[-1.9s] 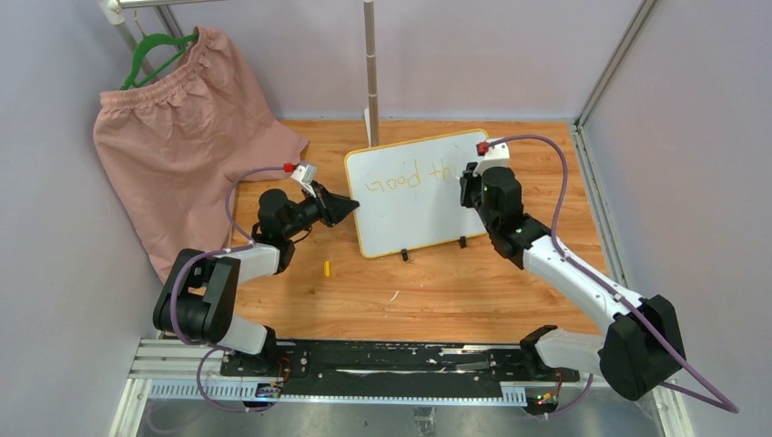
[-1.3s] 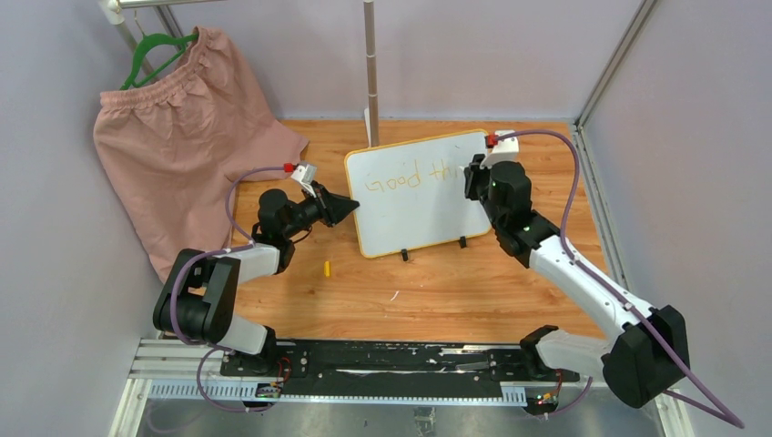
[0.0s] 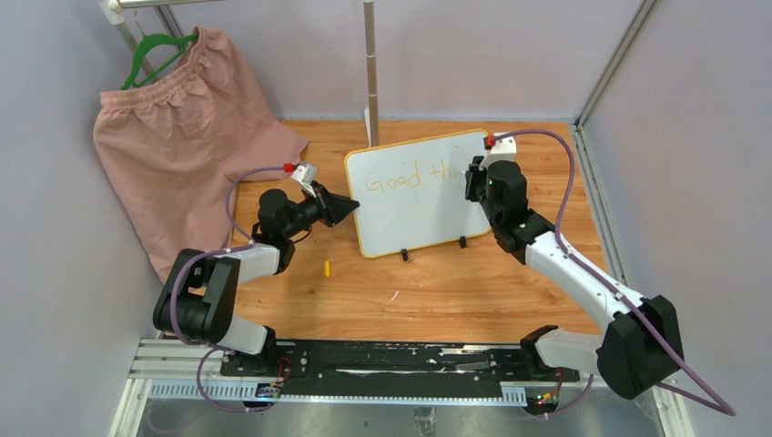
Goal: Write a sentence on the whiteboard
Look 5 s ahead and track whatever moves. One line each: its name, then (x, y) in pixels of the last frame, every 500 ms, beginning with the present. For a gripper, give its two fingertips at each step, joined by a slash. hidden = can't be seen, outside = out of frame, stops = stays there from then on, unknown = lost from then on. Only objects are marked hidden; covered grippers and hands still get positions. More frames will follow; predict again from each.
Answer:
robot's right gripper: (469, 172)/(472, 172) (470, 176)/(473, 176) (468, 168)/(471, 168) (473, 165)/(477, 165) (475, 172)/(478, 172) (480, 173)/(483, 173) (483, 169)/(486, 169) (483, 163)/(486, 163) (478, 161)/(481, 162) (478, 169)/(481, 170) (482, 171)/(485, 172)

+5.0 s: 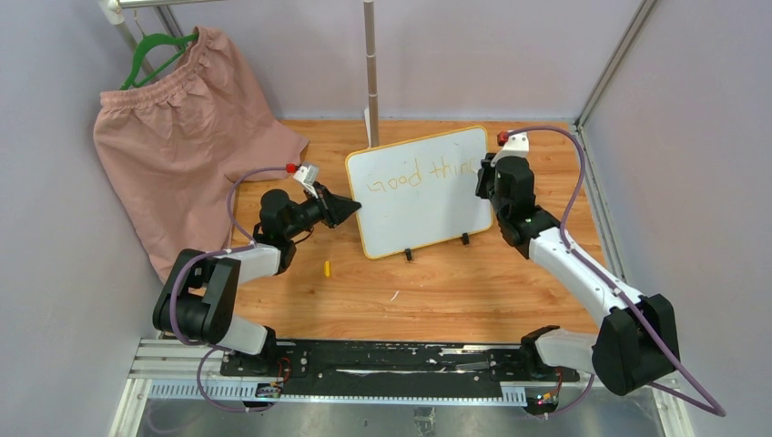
white marker pen: (486, 171) (485, 162) (485, 167) (486, 178) (471, 188) (481, 175) (491, 162) stops
robot's right gripper: (482, 171)/(485, 171) (481, 161)/(484, 161) (481, 166)/(484, 166) (479, 179)/(482, 179) (463, 187)/(466, 186) (490, 160)/(493, 161) (492, 156)/(495, 157) (490, 156)/(493, 157) (488, 156)/(491, 157) stops

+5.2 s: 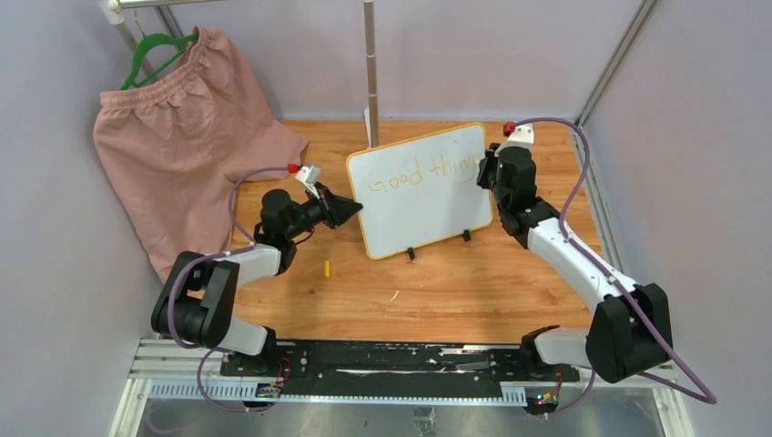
white marker pen: (487, 162) (493, 164) (490, 167) (487, 168) (482, 159) (466, 157) (467, 157) (468, 157) (463, 161) (443, 180) (403, 232)
robot's right gripper: (484, 162)/(486, 162) (491, 163)/(494, 163) (488, 167)/(491, 167) (482, 171)/(485, 171) (476, 156)/(479, 156) (460, 153)/(463, 153) (462, 154)/(465, 154) (462, 154)/(465, 154) (465, 154)/(468, 154) (437, 178)/(440, 177) (395, 230)/(397, 228)

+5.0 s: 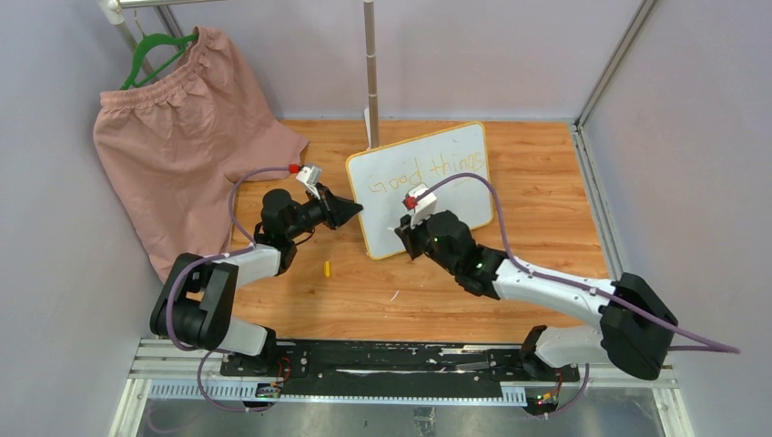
robot's right gripper: (396, 228)/(399, 227) (387, 228)/(389, 226) (387, 229)/(389, 227) (379, 232)/(382, 231) (384, 240)/(386, 238) (393, 235)/(396, 233) (393, 231)/(395, 230) (391, 231)/(394, 230) (391, 234)/(393, 233) (397, 236)/(399, 234) (395, 227)/(397, 226)

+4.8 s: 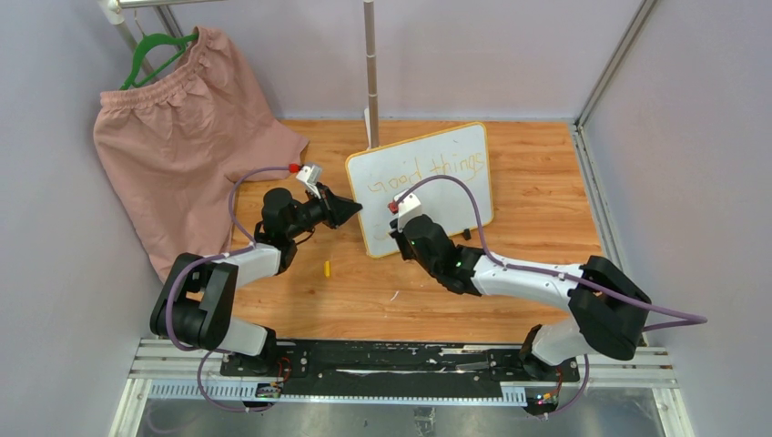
white marker pen: (399, 235) (396, 231) (406, 226) (411, 224) (408, 227) (407, 231) (408, 235) (408, 233) (406, 229) (408, 229) (413, 231)
robot's right gripper: (397, 231)/(399, 230) (392, 227)/(395, 225) (389, 229)/(392, 227) (411, 220)/(413, 218) (400, 223)/(402, 221) (400, 225)/(403, 224) (401, 228)/(403, 227) (403, 233)/(405, 232) (398, 223)/(401, 221) (401, 222)/(404, 221) (406, 227)/(409, 226)

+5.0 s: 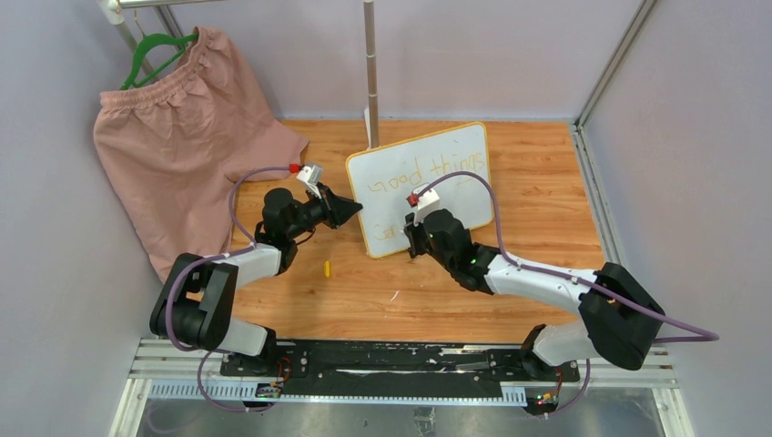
white marker pen: (413, 231) (414, 232) (413, 227) (412, 223) (411, 221) (412, 221) (417, 223) (422, 224) (425, 221) stops
robot's right gripper: (407, 228)/(409, 227) (407, 230)/(410, 229) (405, 223)/(408, 222) (405, 222)/(408, 221) (404, 219)/(407, 217) (404, 215)/(406, 214) (410, 212)/(413, 210) (414, 221)/(417, 220) (421, 215)/(424, 214) stops

